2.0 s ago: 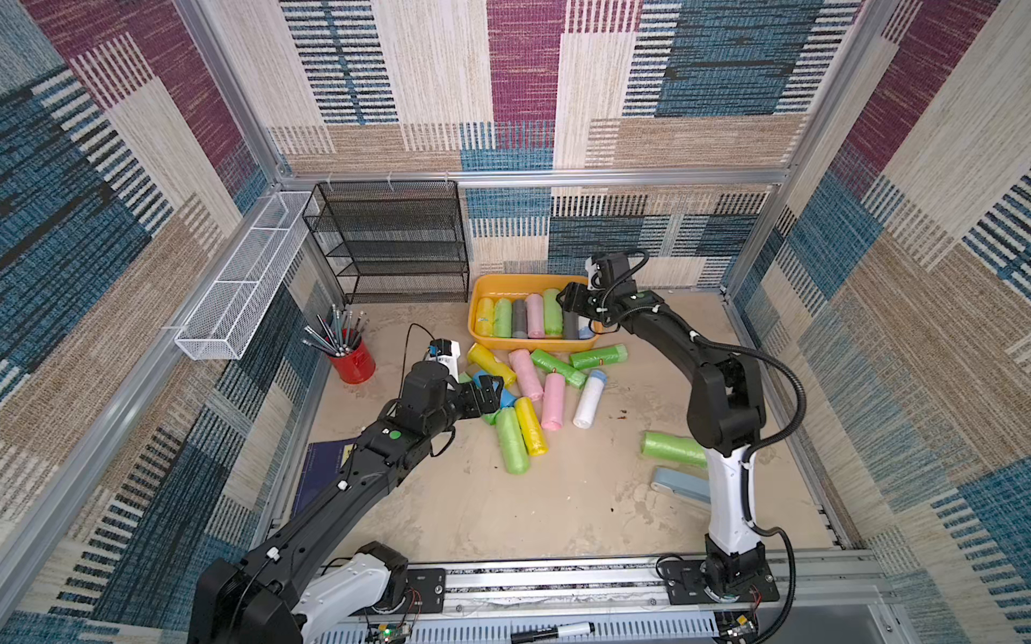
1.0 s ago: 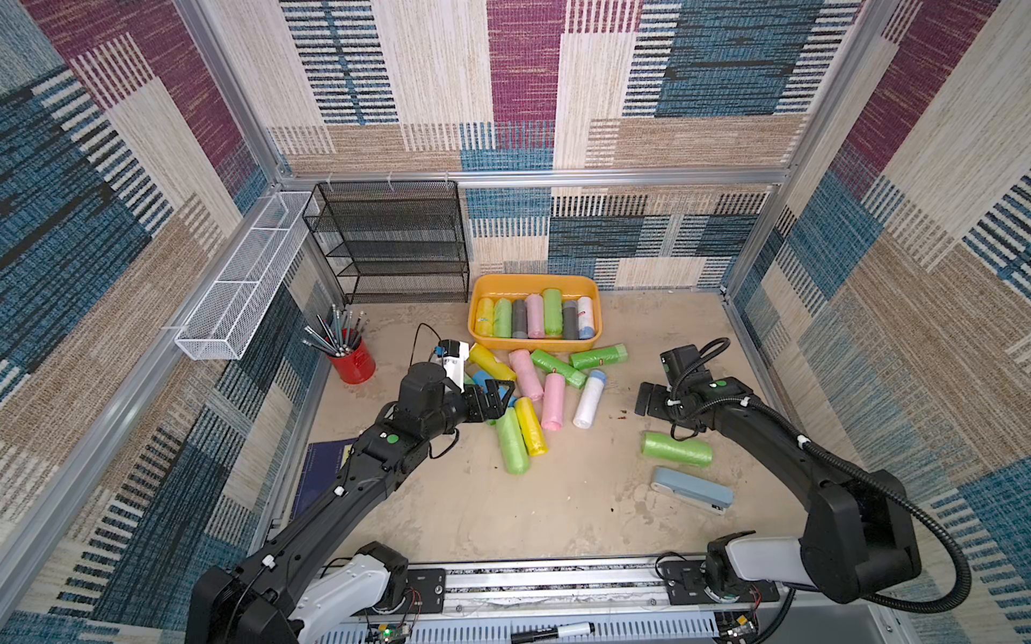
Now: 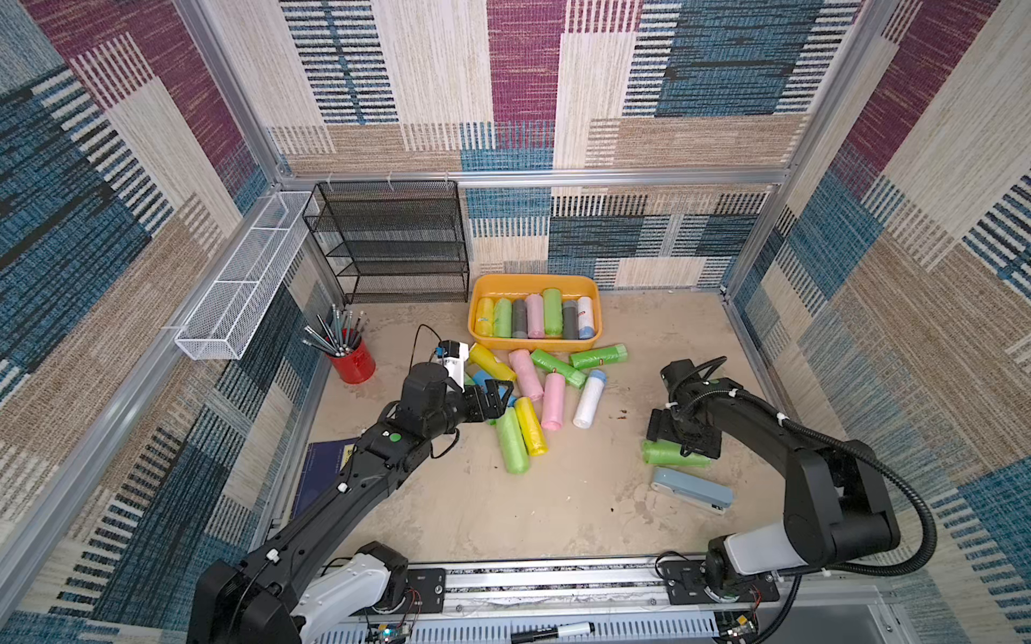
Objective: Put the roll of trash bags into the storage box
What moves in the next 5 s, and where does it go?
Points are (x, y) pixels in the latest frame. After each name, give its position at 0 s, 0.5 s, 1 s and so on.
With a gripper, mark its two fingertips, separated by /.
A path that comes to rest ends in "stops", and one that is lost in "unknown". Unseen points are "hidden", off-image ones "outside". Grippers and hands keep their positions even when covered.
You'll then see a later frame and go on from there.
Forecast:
thick light green trash bag roll: (677, 454) (670, 451) (657, 449) (646, 449) (645, 451) (642, 451) (639, 449) (627, 433) (613, 406) (602, 369) (589, 326)
robot's right gripper: (655, 439)/(699, 451) (652, 433)/(694, 448) (634, 415)/(672, 433) (627, 404)/(664, 421) (631, 426)/(665, 444) (627, 430)/(655, 445) (625, 436)/(647, 446) (619, 424)/(634, 430) (602, 396)/(614, 401) (596, 364)/(606, 368) (582, 302)/(593, 305)

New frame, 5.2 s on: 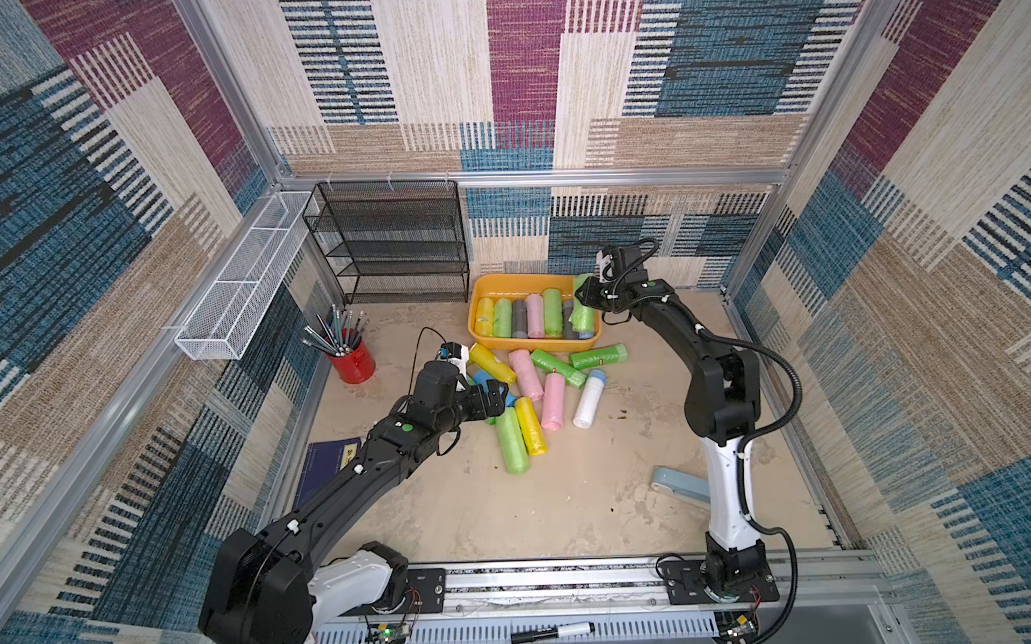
thick light green trash bag roll: (511, 440) (511, 440) (511, 440) (511, 440) (511, 440) (511, 440) (511, 440) (511, 440) (512, 441) (514, 435) (522, 410)
robot's left gripper: (469, 391)/(506, 387) (471, 394)/(508, 389) (473, 393)/(509, 389) (481, 388)/(517, 384) (487, 393)/(526, 391) (481, 419)/(522, 416) (486, 436)/(522, 430) (498, 439)/(528, 433) (498, 446)/(524, 440) (504, 445)/(521, 442) (516, 413)/(533, 409)
robot's right gripper: (576, 293)/(587, 296) (573, 300)/(585, 303) (569, 284)/(601, 291) (594, 339)/(625, 347) (605, 378)/(632, 384) (600, 386)/(623, 390) (597, 386)/(622, 388) (595, 394)/(618, 399) stops

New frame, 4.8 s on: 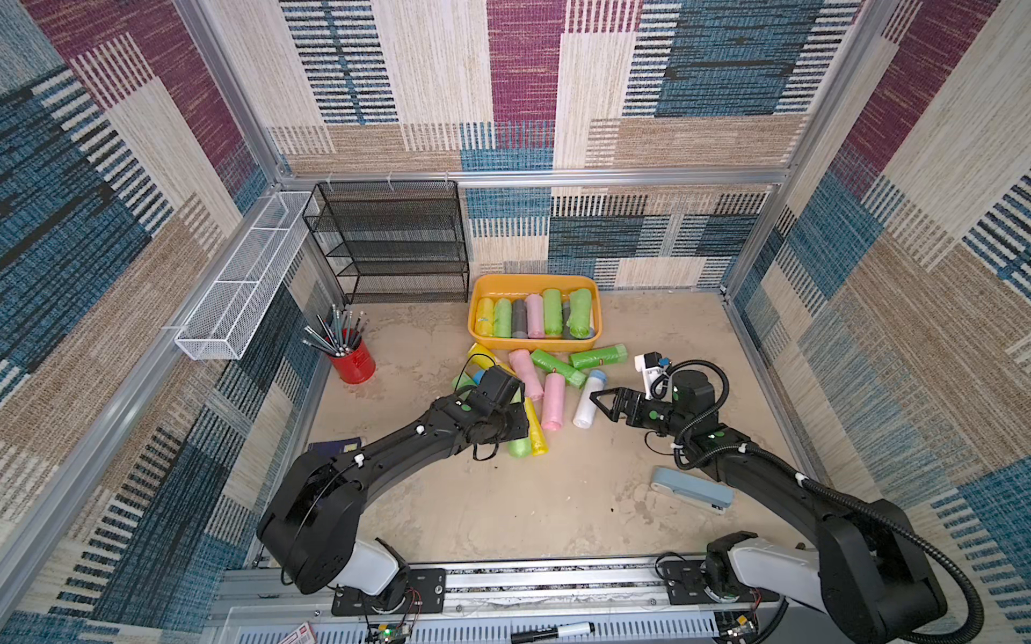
thick light green trash bag roll: (515, 425) (532, 386) (538, 338) (545, 319) (552, 308) (557, 310) stops
robot's left gripper: (511, 427)/(528, 424) (528, 387)/(545, 385) (533, 339)/(549, 337) (545, 316)/(560, 315) (549, 309)/(562, 307) (552, 313)/(580, 306) (550, 297)/(580, 294) (523, 296)/(558, 298) (477, 322)/(519, 328) (449, 361)/(492, 363) (450, 378)/(491, 376)
robot's right gripper: (591, 396)/(613, 401) (593, 391)/(615, 396) (595, 380)/(621, 388) (598, 386)/(625, 396) (601, 394)/(627, 406) (599, 399)/(625, 411) (596, 396)/(621, 409) (594, 395)/(616, 408) (600, 371)/(628, 381) (592, 374)/(620, 386) (590, 388)/(610, 398)

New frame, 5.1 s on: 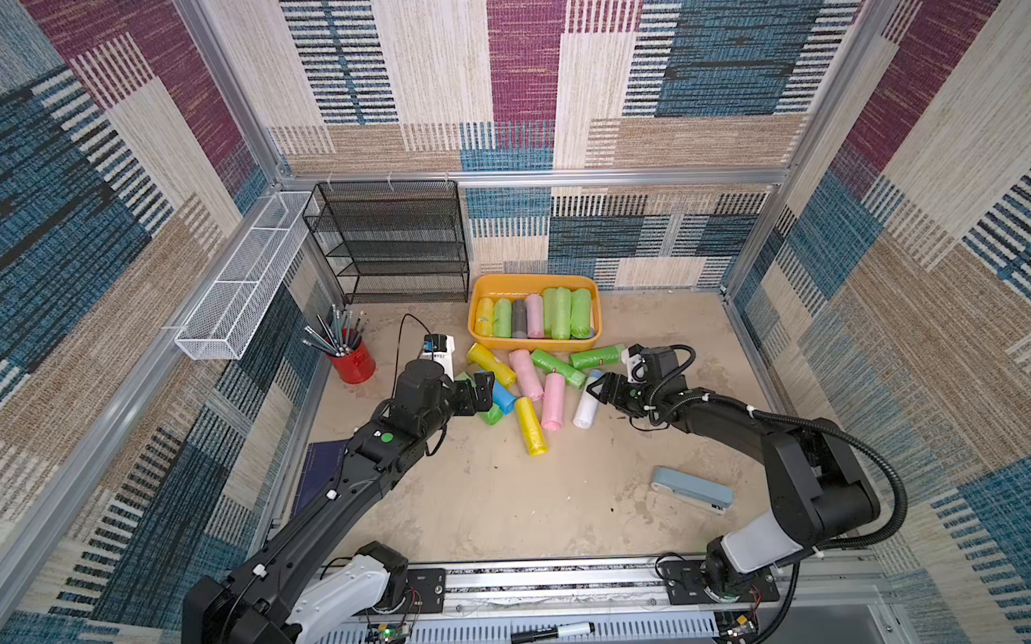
white trash bag roll with blue end: (590, 399) (582, 398) (579, 395) (578, 394) (580, 392) (580, 381) (564, 341) (553, 306) (547, 302) (546, 312) (546, 312)
robot's left gripper: (451, 377)/(492, 375) (461, 380)/(501, 377) (462, 380)/(501, 376) (460, 380)/(500, 377) (459, 382)/(498, 379) (460, 380)/(500, 378) (451, 379)/(492, 376) (450, 385)/(491, 381) (454, 392)/(495, 388) (448, 390)/(489, 384) (436, 395)/(478, 388)
robot's right gripper: (587, 389)/(607, 399) (578, 388)/(595, 395) (574, 389)/(592, 394) (571, 389)/(591, 392) (572, 393)/(589, 395) (572, 381)/(585, 384) (555, 335)/(566, 339) (545, 300)/(555, 303) (542, 299)/(552, 301) (536, 298)/(562, 300) (542, 289)/(575, 291)

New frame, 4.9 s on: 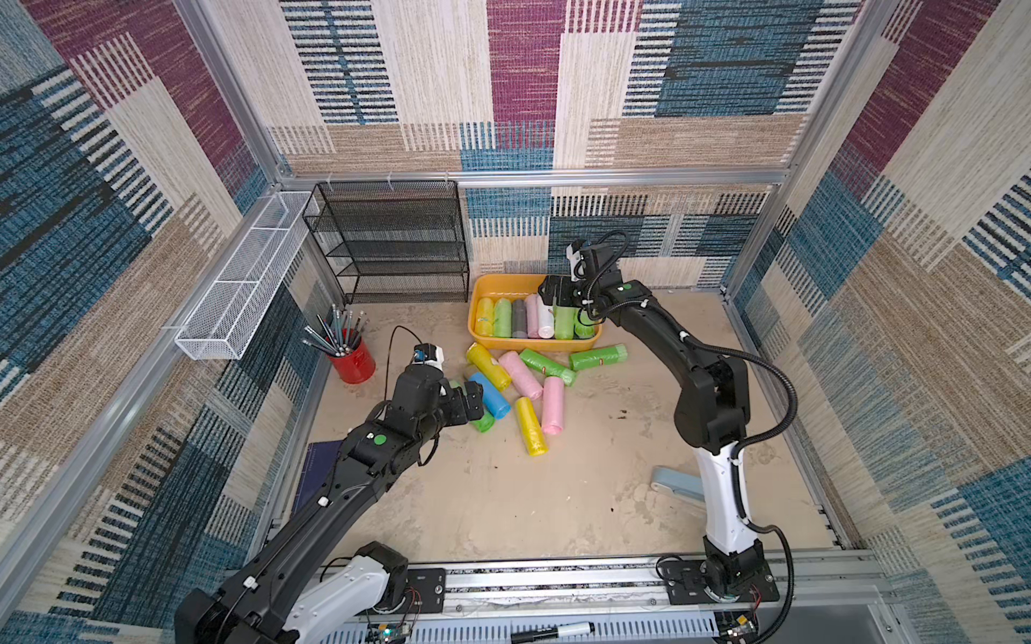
robot's left gripper: (439, 395)/(481, 388) (432, 398)/(475, 392) (445, 400)/(486, 395) (469, 403)/(505, 398) (484, 405)/(518, 400) stops
robot's right gripper: (539, 289)/(572, 291) (556, 309)/(588, 312) (575, 351)/(605, 358) (584, 392)/(612, 403) (575, 403)/(600, 413) (560, 408)/(574, 414) (551, 407)/(565, 412) (544, 406)/(559, 410) (542, 403)/(561, 406) (552, 406)/(567, 408) (555, 410)/(568, 412)

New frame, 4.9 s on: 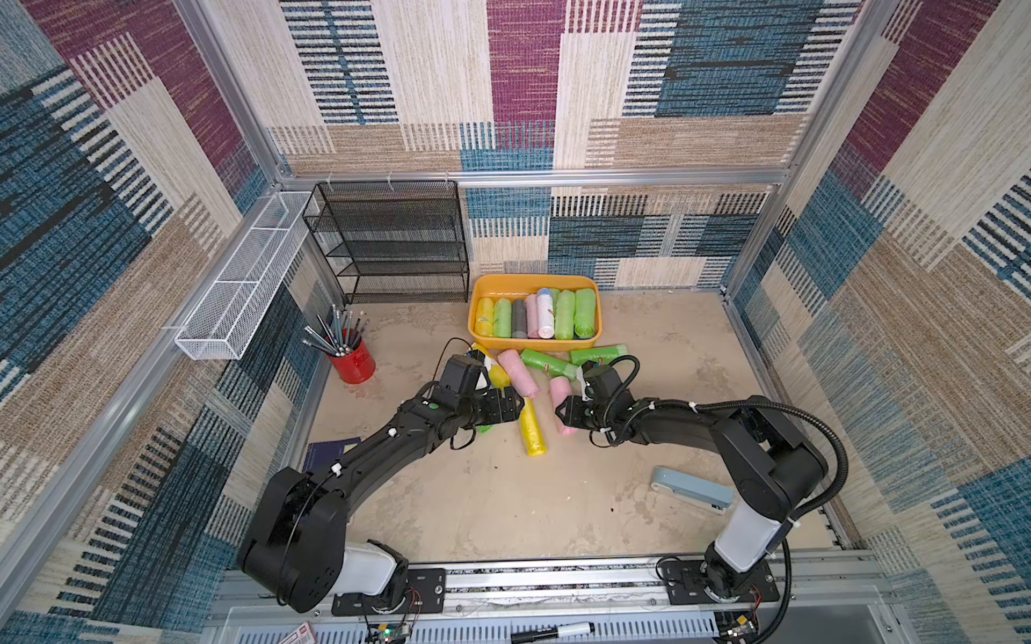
pink trash bag roll: (564, 406) (561, 396) (556, 381) (544, 349) (535, 323) (528, 305) (527, 315) stops
robot's left gripper: (489, 408)/(523, 403) (489, 409)/(523, 404) (485, 407)/(519, 401) (478, 399)/(513, 393) (473, 398)/(509, 392) (468, 400)/(505, 395) (465, 402)/(503, 396) (466, 401)/(504, 395) (470, 398)/(509, 392) (482, 401)/(518, 396) (495, 410)/(529, 404)
robot's right gripper: (556, 411)/(569, 413) (555, 405)/(568, 407) (550, 389)/(562, 392) (538, 351)/(549, 353) (530, 317)/(541, 318) (520, 310)/(531, 312) (520, 315)/(537, 319) (516, 295)/(549, 301) (559, 327)/(590, 334) (582, 365)/(612, 371) (582, 392)/(606, 397)

